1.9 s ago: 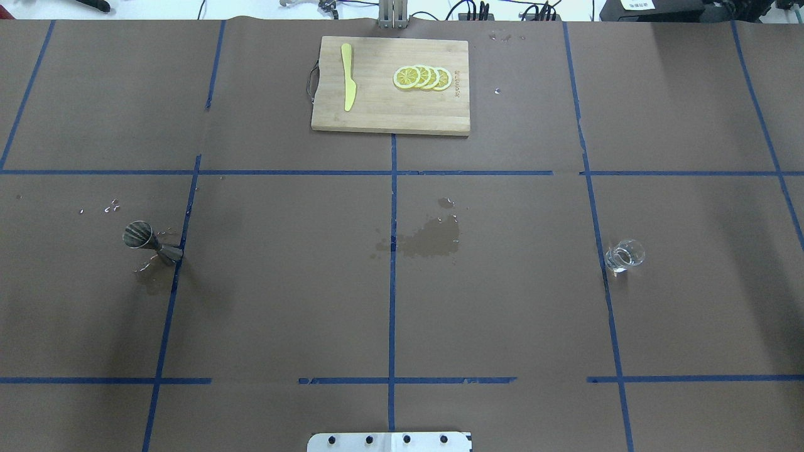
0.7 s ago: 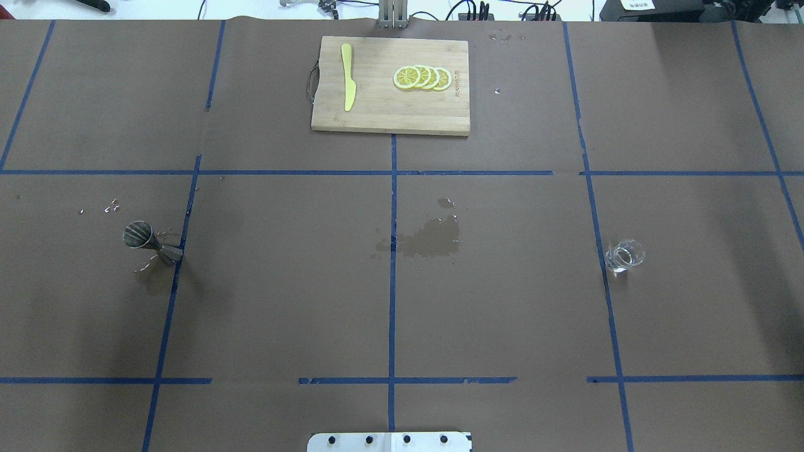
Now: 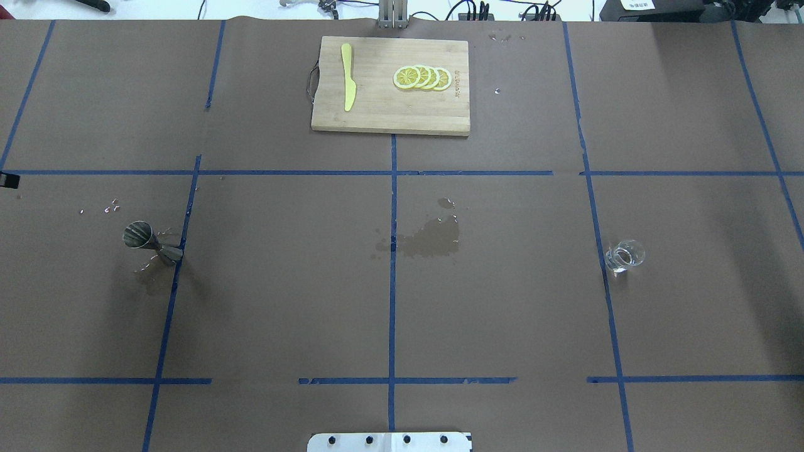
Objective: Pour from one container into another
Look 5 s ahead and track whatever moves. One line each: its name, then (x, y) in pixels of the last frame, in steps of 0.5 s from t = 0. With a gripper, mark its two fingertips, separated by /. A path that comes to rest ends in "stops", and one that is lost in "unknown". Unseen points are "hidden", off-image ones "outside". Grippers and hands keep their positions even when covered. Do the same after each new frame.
robot's left gripper: outside/(23, 183) (61, 182)/(105, 189) (77, 192)/(127, 199) (85, 227)/(138, 234) (94, 242)/(145, 247) (111, 245)/(161, 249) (133, 247)/(178, 251) (144, 249)/(184, 252) (140, 244)/(179, 246) (141, 240)/(175, 242) (149, 239)/(174, 241)

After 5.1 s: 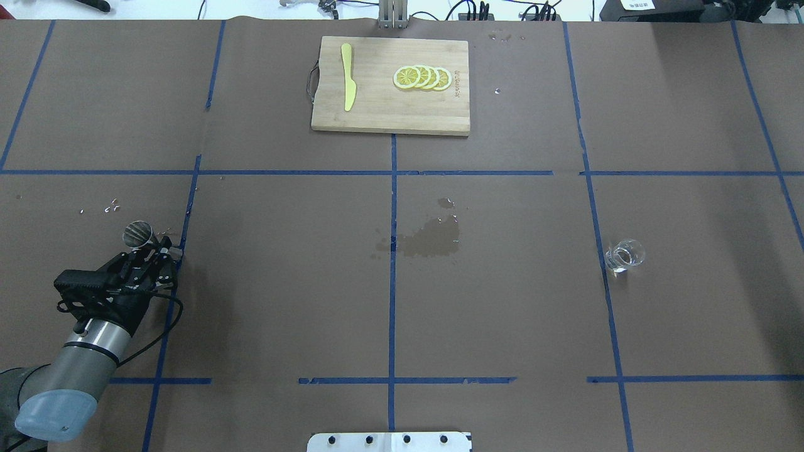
steel jigger: (152, 244) (152, 239) (156, 234) (161, 232) (170, 230) (180, 229) (189, 225) stops
robot's left gripper: (151, 239)/(172, 240) (156, 236)/(166, 237) (161, 230)/(171, 231) (166, 228)/(176, 229) (178, 227)/(188, 227) (187, 225)/(197, 226) (196, 222)/(206, 222) stops
robot's right gripper: outside outside outside (717, 199)/(758, 195) (689, 211)/(729, 210) (678, 219)/(723, 216) (642, 252)/(692, 246) (632, 269)/(683, 263) (626, 274)/(676, 269) (614, 278)/(663, 273) (611, 281)/(659, 276)

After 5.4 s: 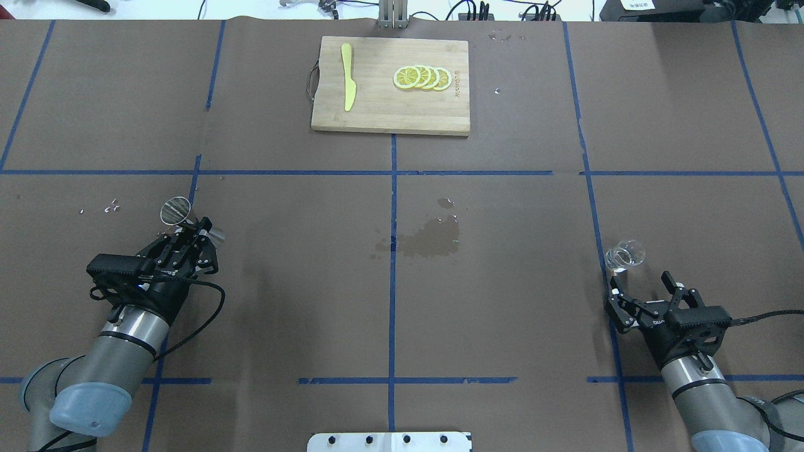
steel jigger: (191, 222) (191, 222) (191, 222) (191, 222) (191, 222) (191, 222) (195, 222) (232, 217) (283, 212) (329, 213) (352, 216)
small clear glass cup: (624, 256) (624, 256) (624, 256) (624, 256) (624, 256) (624, 256) (624, 251) (610, 232) (574, 206) (514, 178) (475, 163)
robot's left gripper: (198, 219)/(208, 220) (198, 219)/(208, 220) (198, 219)/(208, 220) (198, 219)/(208, 220) (198, 219)/(208, 220) (198, 219)/(208, 220) (198, 219)/(208, 220) (240, 213)/(250, 214) (285, 206)/(296, 209) (327, 207)/(338, 210) (352, 209)/(362, 213)
robot's right gripper: (611, 276)/(659, 272) (601, 266)/(648, 263) (600, 258)/(647, 255) (597, 256)/(644, 253) (598, 254)/(641, 252) (606, 252)/(634, 250) (602, 250)/(627, 247) (588, 227)/(613, 224) (554, 200)/(580, 196) (492, 177)/(519, 172) (455, 164)/(484, 156)

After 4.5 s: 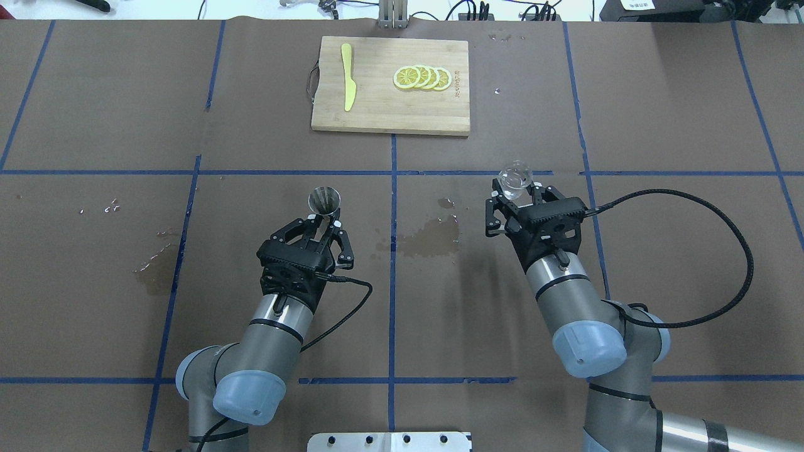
steel jigger: (328, 213) (352, 216) (369, 218) (383, 215) hidden hidden hidden hidden hidden hidden hidden
small clear glass cup: (515, 178) (476, 163) (460, 158) (450, 163) (443, 168) (438, 169) (436, 169) (433, 168) (433, 165) (436, 159) (438, 156)
robot's left gripper: (326, 207)/(337, 210) (351, 209)/(362, 212) (369, 216)/(379, 219) (382, 213)/(392, 216) (394, 208)/(405, 212) (403, 207)/(414, 211) (407, 207)/(417, 210) stops
robot's right gripper: (494, 178)/(521, 172) (456, 164)/(485, 156) (442, 162)/(472, 153) (440, 172)/(470, 160) (431, 176)/(460, 161) (428, 176)/(455, 159) (428, 176)/(453, 156) (429, 176)/(452, 154) (434, 174)/(454, 150) (440, 166)/(458, 141) (443, 164)/(460, 138)

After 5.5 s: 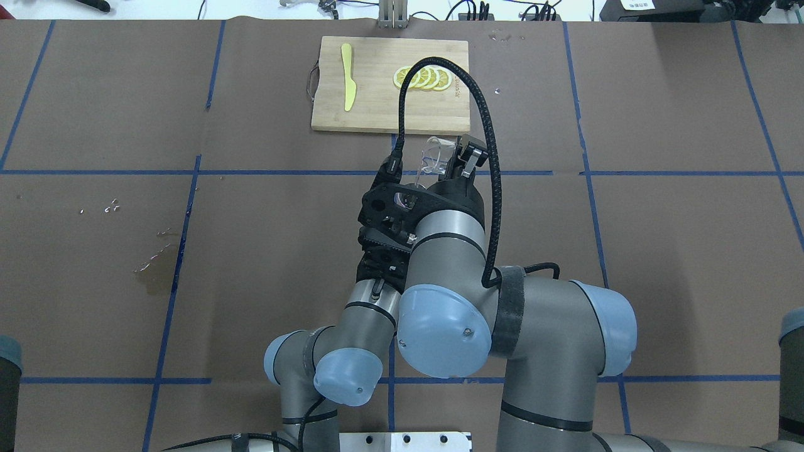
steel jigger: hidden hidden hidden hidden hidden hidden (324, 188) (238, 203) (153, 215) (128, 225) (134, 234)
small clear glass cup: (438, 156) (436, 155) (435, 154) (436, 150) (442, 150) (477, 156) (512, 163) (585, 174) (609, 174) stops
robot's left gripper: (410, 206)/(420, 209) (411, 205)/(421, 208) (411, 205)/(421, 208) (411, 205)/(421, 208) (411, 203)/(421, 206) (383, 192)/(394, 195) (330, 185)/(340, 188) (243, 199)/(254, 202) (147, 213)/(157, 215) (128, 218)/(137, 220) (141, 233)/(151, 235)
robot's right gripper: (445, 164)/(460, 137) (446, 162)/(459, 134) (444, 160)/(455, 131) (446, 156)/(456, 127) (435, 152)/(453, 126) (438, 150)/(467, 134) (495, 167)/(525, 160) (567, 177)/(596, 173) (592, 177)/(621, 173) stops

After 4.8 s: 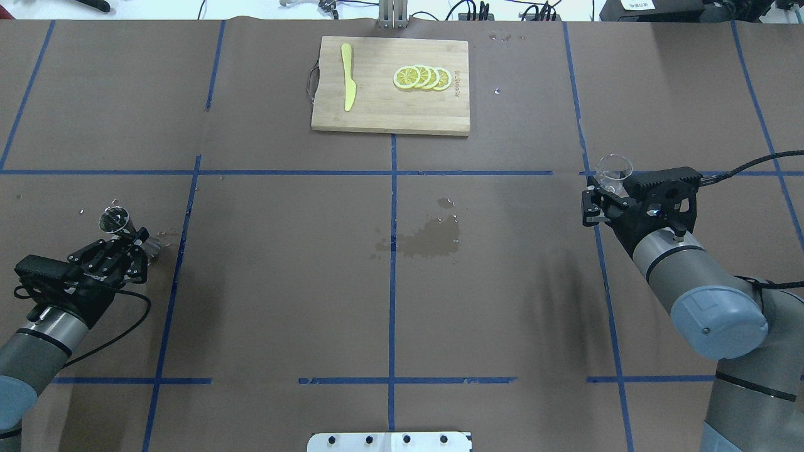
steel jigger: (132, 231) (136, 238) (138, 239) (139, 241) (139, 241) stops
robot's left gripper: (137, 228)/(146, 230) (143, 233)/(152, 236) (145, 235)/(154, 237) (146, 237)/(155, 240) (147, 238)/(156, 240) (146, 238)/(157, 241) (143, 238)/(160, 242) (136, 247)/(173, 257) (119, 259)/(161, 274) (97, 287)/(137, 307) (53, 296)/(93, 320)
robot's right gripper: (590, 177)/(619, 173) (586, 177)/(614, 172) (584, 176)/(612, 172) (582, 175)/(610, 171) (579, 174)/(608, 170) (577, 173)/(606, 169) (576, 172)/(604, 168) (573, 171)/(602, 167) (573, 170)/(601, 167) (576, 172)/(605, 168) (594, 179)/(622, 176)

